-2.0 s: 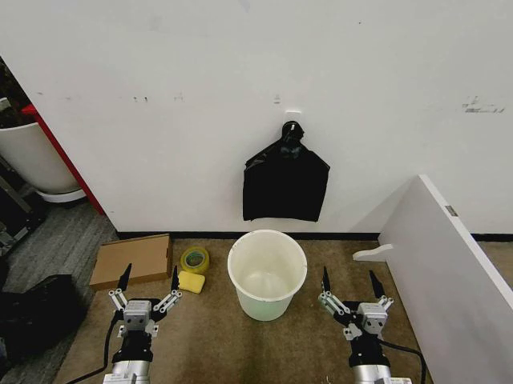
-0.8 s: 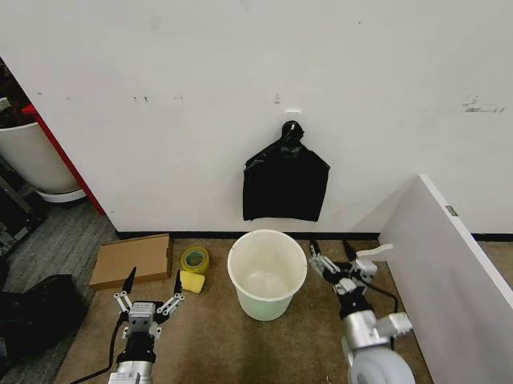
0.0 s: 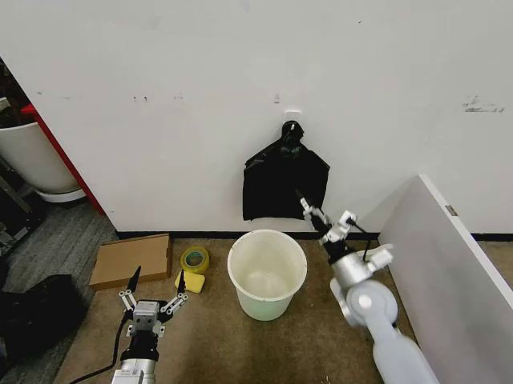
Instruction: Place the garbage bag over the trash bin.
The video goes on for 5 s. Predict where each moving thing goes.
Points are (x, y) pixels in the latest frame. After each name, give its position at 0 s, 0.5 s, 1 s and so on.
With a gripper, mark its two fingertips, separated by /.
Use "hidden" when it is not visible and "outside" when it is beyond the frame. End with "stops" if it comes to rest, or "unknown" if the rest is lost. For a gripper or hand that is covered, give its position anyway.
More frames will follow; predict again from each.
black garbage bag: (286, 181) (286, 181) (286, 181) (285, 180) (284, 180) (287, 181) (285, 182) (285, 195) (281, 207) (280, 211) (286, 211)
robot's left gripper: (141, 270)/(181, 273) (138, 273)/(179, 275) (135, 272)/(176, 274) (135, 272)/(175, 273) (135, 273)/(175, 274) (136, 275)/(176, 276) (141, 275)/(181, 276) (148, 274)/(187, 276) (151, 274)/(189, 276) stops
robot's right gripper: (307, 194)/(298, 186) (301, 182)/(292, 172) (299, 161)/(292, 149) (294, 153)/(288, 143) (293, 150)/(291, 147) (293, 164)/(293, 164) (290, 199)/(290, 199) (290, 236)/(290, 236) (281, 261)/(281, 261) (277, 271)/(277, 271) (277, 272)/(277, 272)

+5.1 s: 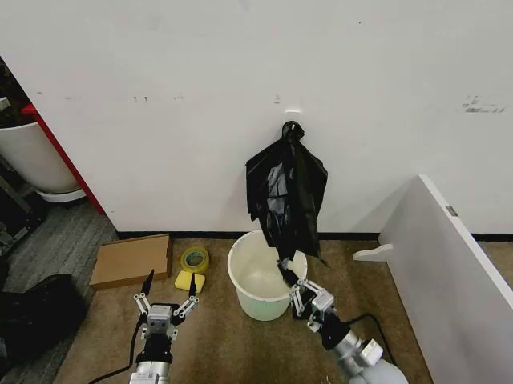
black garbage bag: (288, 210) (289, 209) (291, 207) (293, 206) (297, 205) (297, 204) (290, 201) (285, 200) stops
robot's left gripper: (155, 272)/(192, 275) (196, 227)/(230, 235) (241, 200)/(272, 209) (261, 195)/(290, 202) (264, 199)/(277, 200) (262, 195)/(262, 195) (254, 189)/(254, 189) (259, 195)/(259, 195) (257, 197)/(257, 197) (259, 201)/(259, 201) (260, 202)/(260, 202)
robot's right gripper: (280, 265)/(280, 265) (289, 247)/(289, 247) (285, 246)/(285, 246) (288, 244)/(288, 245) (290, 244)/(290, 244) (293, 243)/(293, 243) (324, 237)/(309, 242) (330, 213)/(298, 225) (313, 196)/(283, 209) (306, 197)/(282, 208) (302, 201)/(294, 205)

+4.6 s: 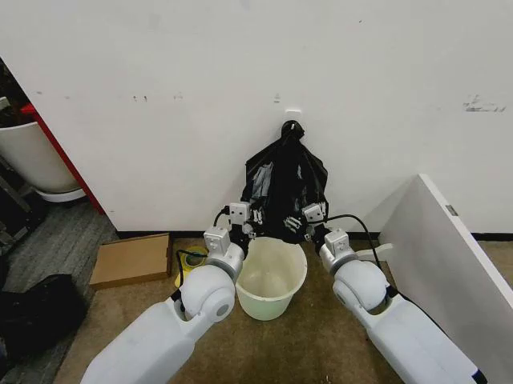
black garbage bag: (285, 199) (283, 203) (281, 207) (279, 210) (266, 221) (264, 238) (266, 254) (267, 264) (267, 280) (266, 284) (263, 280)
robot's left gripper: (260, 202)/(260, 202) (259, 202)/(260, 202) (253, 202)/(253, 203) (235, 214)/(235, 214) (223, 220)/(223, 220) (227, 227)/(227, 227) (225, 252)/(225, 252) (218, 275)/(219, 275) (214, 288)/(214, 288) (209, 294)/(209, 294) (206, 284)/(206, 284)
robot's right gripper: (305, 197)/(283, 207) (302, 201)/(297, 204) (303, 196)/(303, 196) (296, 209)/(296, 209) (288, 225)/(288, 225) (294, 243)/(294, 243) (302, 259)/(302, 259) (312, 290)/(312, 290) (312, 299)/(312, 299) (311, 309)/(310, 309) (308, 300)/(308, 300)

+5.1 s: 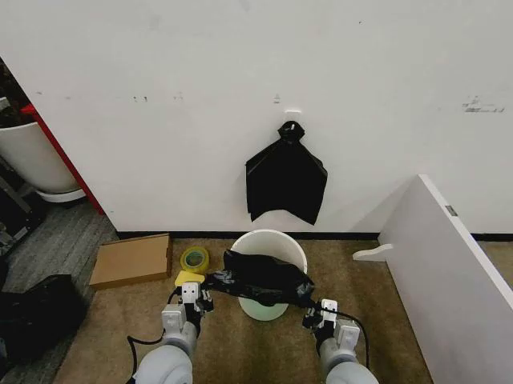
black garbage bag: (262, 278) (261, 280) (261, 281) (262, 284) (262, 286) (262, 286) (262, 286) (262, 286) (262, 286) (261, 289) (262, 291)
robot's left gripper: (206, 282)/(207, 282) (204, 283)/(204, 283) (202, 282)/(203, 282) (193, 299)/(212, 299) (190, 295)/(223, 294) (184, 284)/(218, 286) (169, 287)/(205, 287) (161, 292)/(198, 291) (163, 296)/(199, 294) (163, 295)/(199, 292) (164, 291)/(199, 288)
robot's right gripper: (308, 301)/(308, 301) (307, 302)/(307, 302) (308, 302)/(308, 302) (319, 315)/(303, 314) (334, 292)/(300, 299) (315, 251)/(290, 264) (299, 231)/(282, 245) (283, 230)/(269, 245) (281, 229)/(270, 243) (277, 237)/(273, 242) (277, 238)/(277, 239)

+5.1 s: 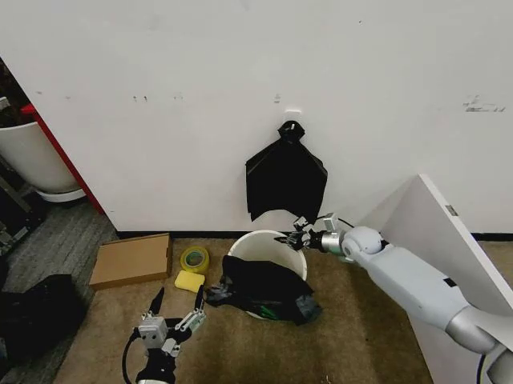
black garbage bag: (262, 291) (258, 282) (263, 285) (261, 282) (254, 280) (249, 285) (247, 290) (250, 292) stops
white plastic trash bin: (267, 274) (267, 266) (277, 269) (281, 275) (277, 278) (269, 282) (267, 285) (269, 287) stops
robot's left gripper: (165, 291)/(200, 288) (166, 290)/(201, 287) (172, 285)/(206, 283) (172, 288)/(207, 285) (166, 287)/(202, 284) (164, 288)/(199, 285) (165, 289)/(200, 285) (166, 290)/(201, 286) (161, 304)/(197, 299) (153, 311)/(189, 307) (161, 313)/(196, 309)
robot's right gripper: (276, 238)/(276, 238) (282, 235)/(281, 235) (300, 242)/(300, 242) (309, 250)/(309, 250) (309, 260)/(309, 260) (302, 263)/(301, 263) (298, 267)/(296, 267) (310, 269)/(294, 265) (314, 258)/(284, 264) (267, 271)/(238, 287) (247, 282)/(225, 300)

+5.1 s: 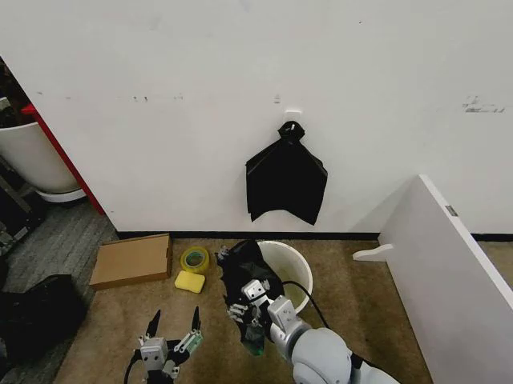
black garbage bag: (252, 292) (251, 292) (249, 292) (249, 292) (249, 291) (249, 292) (247, 292) (243, 291) (241, 280) (243, 275) (247, 275)
white plastic trash bin: (271, 287) (271, 287) (271, 287) (271, 287) (271, 287) (271, 287) (271, 288) (268, 288) (258, 278) (253, 276) (253, 278)
robot's left gripper: (161, 314)/(196, 310) (164, 313)/(200, 310) (186, 291)/(220, 292) (206, 280)/(236, 279) (222, 282)/(251, 281) (223, 288)/(250, 287) (231, 288)/(248, 287) (234, 287)/(236, 287) (220, 273)/(220, 273) (215, 272)/(216, 271) (214, 272)/(215, 272)
robot's right gripper: (244, 280)/(224, 295) (238, 279)/(233, 283) (249, 274)/(249, 274) (255, 273)/(254, 273) (254, 276)/(253, 276) (252, 278)/(252, 278) (252, 278)/(252, 278) (252, 278)/(252, 278) (259, 274)/(259, 274) (275, 272)/(275, 272) (278, 274)/(277, 274)

